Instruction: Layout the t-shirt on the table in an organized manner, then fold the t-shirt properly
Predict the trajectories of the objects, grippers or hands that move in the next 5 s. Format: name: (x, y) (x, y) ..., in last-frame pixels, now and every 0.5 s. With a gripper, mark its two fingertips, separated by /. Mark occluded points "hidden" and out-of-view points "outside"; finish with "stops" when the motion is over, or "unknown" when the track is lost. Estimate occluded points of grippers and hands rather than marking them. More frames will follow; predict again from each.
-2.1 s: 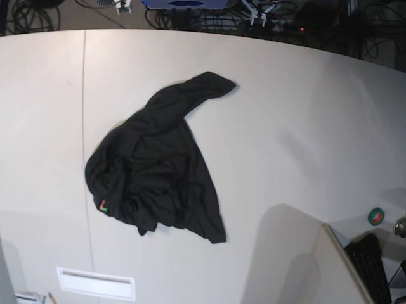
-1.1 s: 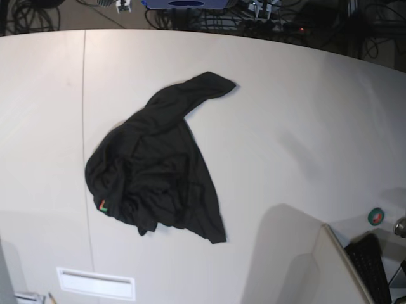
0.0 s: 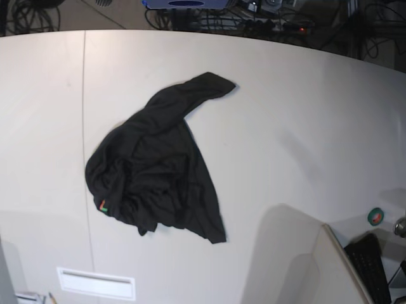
black t-shirt: (159, 165) (159, 165) (159, 165) (159, 165) (159, 165) (159, 165) (159, 165) (151, 164) (137, 164) (127, 162) (126, 161)
robot's left gripper: outside (287, 50)/(287, 50) (285, 152)/(285, 152) (231, 224)/(231, 224) (219, 209)/(219, 209) (270, 132)/(270, 132) (335, 129)/(335, 129) (298, 133)/(283, 134) (227, 158)/(212, 153) (167, 136)/(153, 128) (290, 118)/(274, 117)
robot's right gripper: outside (84, 31)/(84, 31) (68, 140)/(68, 140) (56, 216)/(56, 216) (49, 195)/(49, 195) (80, 160)/(80, 160) (123, 213)/(92, 216) (97, 194)/(96, 195) (35, 186)/(34, 186) (21, 166)/(20, 166) (117, 153)/(89, 157)

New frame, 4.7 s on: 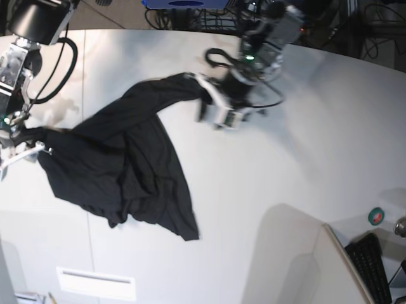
black t-shirt: (126, 161) (126, 161) (126, 163) (126, 165) (122, 166) (113, 166) (110, 163) (107, 160) (116, 161) (148, 164) (173, 161)
robot's left gripper: (211, 128)/(196, 122) (310, 112)/(295, 111) (305, 105)/(290, 105) (297, 111)/(281, 111) (249, 118)/(233, 115) (194, 138)/(178, 131) (162, 173)/(162, 173) (161, 165)/(161, 165) (190, 166)/(190, 166) (257, 161)/(257, 161) (309, 136)/(308, 136)
robot's right gripper: (28, 159)/(9, 149) (124, 160)/(98, 164) (124, 164)/(112, 165) (88, 204)/(87, 204) (17, 235)/(16, 235) outside (45, 181)/(45, 181) (68, 152)/(68, 152) (31, 119)/(31, 119) (13, 131)/(13, 131) (79, 131)/(75, 131)

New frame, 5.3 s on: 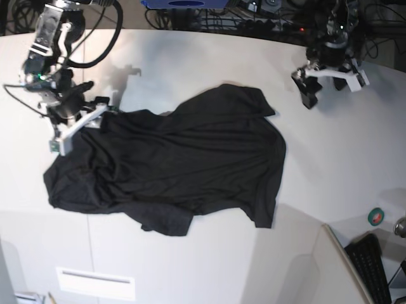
black t-shirt: (173, 161) (173, 161) (173, 161) (173, 160) (178, 156) (187, 154) (188, 160) (163, 197) (129, 241) (120, 216) (125, 173)
robot's left gripper: (334, 93)/(307, 110) (272, 120)/(249, 127) (268, 113)/(246, 123) (259, 110)/(258, 111) (287, 112)/(286, 112) (308, 100)/(307, 100) (314, 104)/(313, 104) (305, 224)/(304, 224) outside (268, 224)/(267, 224) (276, 133)/(275, 133)
robot's right gripper: (100, 136)/(80, 132) (82, 122)/(64, 117) (70, 116)/(53, 110) (66, 144)/(50, 137) (71, 162)/(57, 153) (77, 165)/(65, 155) (40, 132)/(40, 131) outside outside outside (8, 107)/(8, 107)

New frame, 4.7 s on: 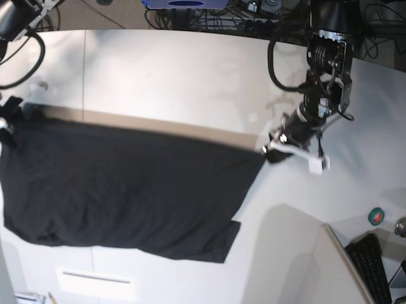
black t-shirt: (124, 187) (126, 163) (125, 163) (124, 162) (124, 161) (123, 160) (122, 158) (122, 155) (123, 157) (124, 159) (124, 160)
robot's left gripper: (271, 166)/(270, 166) (278, 125)/(277, 125) (320, 116)/(293, 132) (246, 151)/(246, 151) (240, 149)/(240, 149) (246, 161)/(246, 161) (238, 110)/(238, 110) (247, 86)/(247, 86) (249, 122)/(248, 122) (267, 164)/(267, 164) (297, 125)/(289, 126)
robot's right gripper: outside (10, 99)/(9, 98) outside (23, 123)/(23, 123) (52, 115)/(51, 115) (36, 118)/(36, 118) (67, 119)/(66, 119) (69, 129)/(69, 129) (70, 127)/(70, 127) (89, 141)/(89, 141) (15, 138)/(15, 138)

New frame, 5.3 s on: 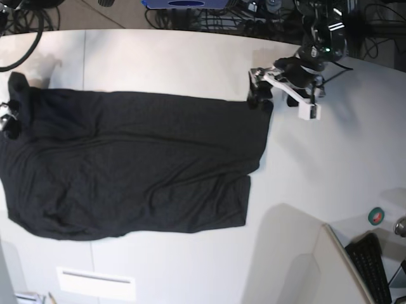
black t-shirt: (124, 160) (124, 160) (129, 156) (138, 153) (139, 153) (140, 152) (141, 152) (143, 151) (144, 150) (143, 146) (142, 142)
robot's left gripper: (286, 107)/(251, 108) (272, 119)/(254, 128) (288, 123)/(287, 123) (292, 121)/(292, 121) (295, 122)/(295, 122) (297, 118)/(296, 119) (296, 117)/(295, 118) (303, 122)/(302, 122) (303, 121)/(302, 121) (302, 124)/(301, 124) (299, 106)/(298, 106)
robot's right gripper: (12, 140)/outside outside (6, 106)/outside (17, 110)/(3, 99) (52, 125)/(51, 125) (32, 109)/(32, 109) (5, 88)/(4, 88) (45, 63)/(25, 65) (42, 70)/(38, 71) (9, 58)/(8, 58) (31, 32)/(23, 32)

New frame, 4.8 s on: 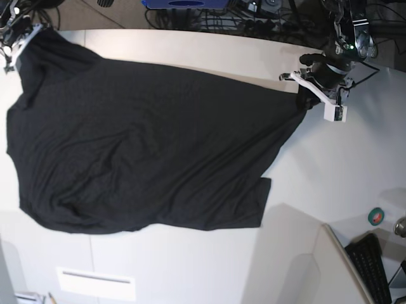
black t-shirt: (142, 141) (142, 144) (142, 148) (142, 152) (141, 157) (141, 161) (142, 156) (143, 149) (143, 134) (146, 123) (138, 150)
robot's left gripper: (299, 108)/(297, 108) (299, 106)/(298, 106) (300, 107)/(298, 106) (298, 127)/(297, 127) (296, 130)/(295, 130) (296, 130)/(295, 130) (295, 121)/(294, 121) (294, 114)/(293, 114) (297, 91)/(295, 91) (303, 70)/(301, 70) (279, 166)/(278, 166)
robot's right gripper: (28, 39)/(26, 39) (4, 60)/outside (55, 95)/(55, 95) (65, 151)/(65, 151) (19, 140)/(18, 140) (31, 88)/(20, 76) (42, 94)/(34, 82) (43, 85)/(42, 85) (11, 56)/(10, 56) (3, 43)/(3, 42) outside

